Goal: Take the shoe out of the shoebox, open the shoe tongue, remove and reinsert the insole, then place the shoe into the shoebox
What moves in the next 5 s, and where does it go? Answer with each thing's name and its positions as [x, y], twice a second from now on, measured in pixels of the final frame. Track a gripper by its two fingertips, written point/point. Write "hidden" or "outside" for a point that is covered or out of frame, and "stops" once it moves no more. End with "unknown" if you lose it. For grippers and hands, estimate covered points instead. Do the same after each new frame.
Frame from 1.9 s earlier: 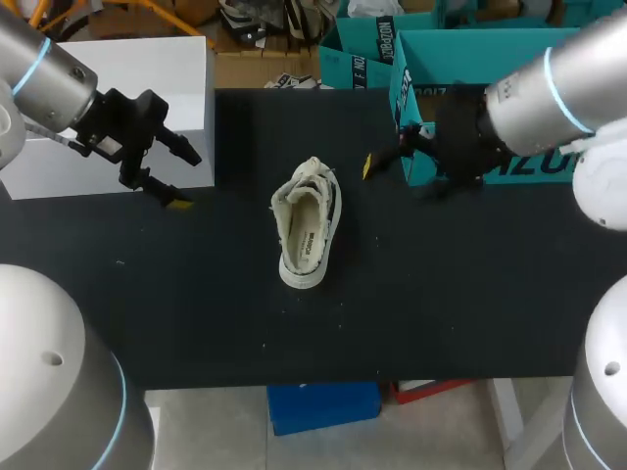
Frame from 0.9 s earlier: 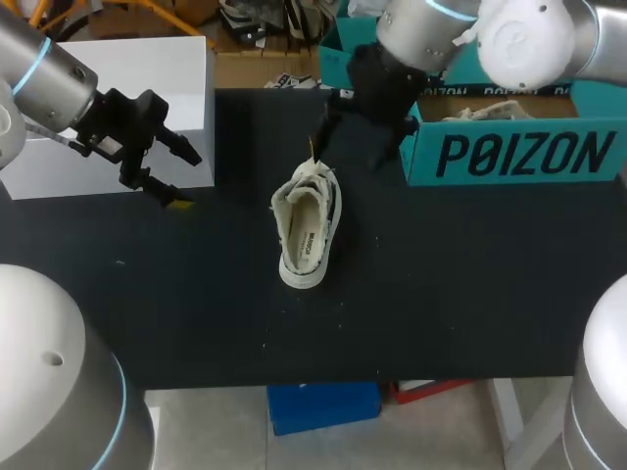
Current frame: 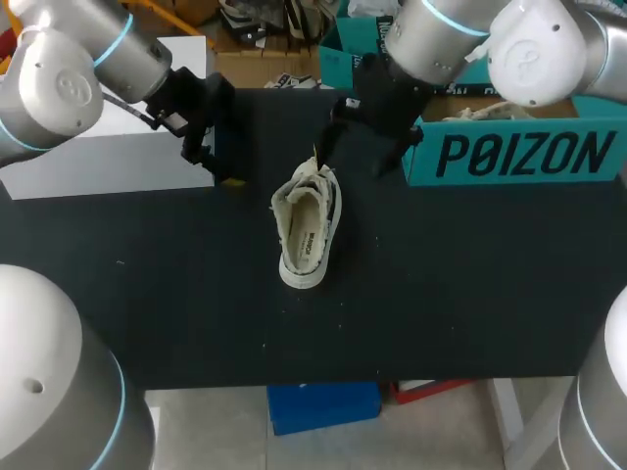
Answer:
robot's left gripper: [253, 144]/[244, 181] [293, 153]/[288, 173] [299, 178]/[299, 178] [301, 198]/[301, 198] [302, 196]/[301, 197] [264, 155]/[255, 179] [222, 173]/[212, 207] [212, 176]/[204, 213] stops
robot's right gripper: [319, 166]/[367, 177] [319, 166]/[367, 177] [319, 166]/[367, 177] [319, 167]/[367, 177] [319, 167]/[367, 177] [319, 166]/[367, 177] [319, 166]/[367, 177] [322, 172]/[371, 180] [316, 177]/[366, 178] [313, 193]/[338, 193] [314, 199]/[337, 199]

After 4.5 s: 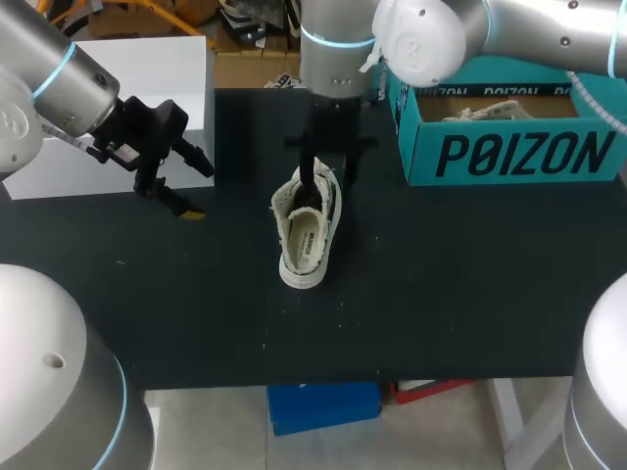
cream and black canvas sneaker: [307, 223] [307, 223] [307, 223] [306, 223] [305, 223] [305, 222] [313, 206] [322, 186] [332, 166] [367, 132] [403, 97]
robot's right gripper: [313, 193]/[338, 193] [314, 199]/[337, 199] [319, 205]/[341, 204] [316, 215]/[337, 214] [321, 230]/[332, 229] [325, 232]/[326, 232] [325, 232]/[326, 232] [322, 217]/[323, 217] [355, 159]/[355, 159] [431, 75]/[431, 74] [430, 63]/[430, 62]

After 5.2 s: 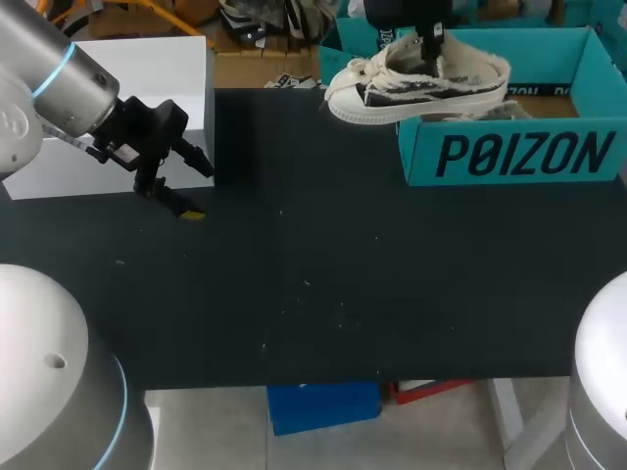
cream and black canvas sneaker: [419, 81] [443, 57] [477, 47] [509, 51] [502, 69] [492, 85] [488, 89] [485, 93] stops
robot's right gripper: [431, 63]/[431, 62] [452, 40]/[452, 39] [484, 29]/[484, 28] [517, 37]/[517, 37] [508, 57]/[508, 57] [497, 75]/[497, 74] [488, 88]/[488, 86] [496, 95]/[492, 75] [503, 65]/[503, 48] [492, 33]/[496, 25] [461, 18]/[466, 8]

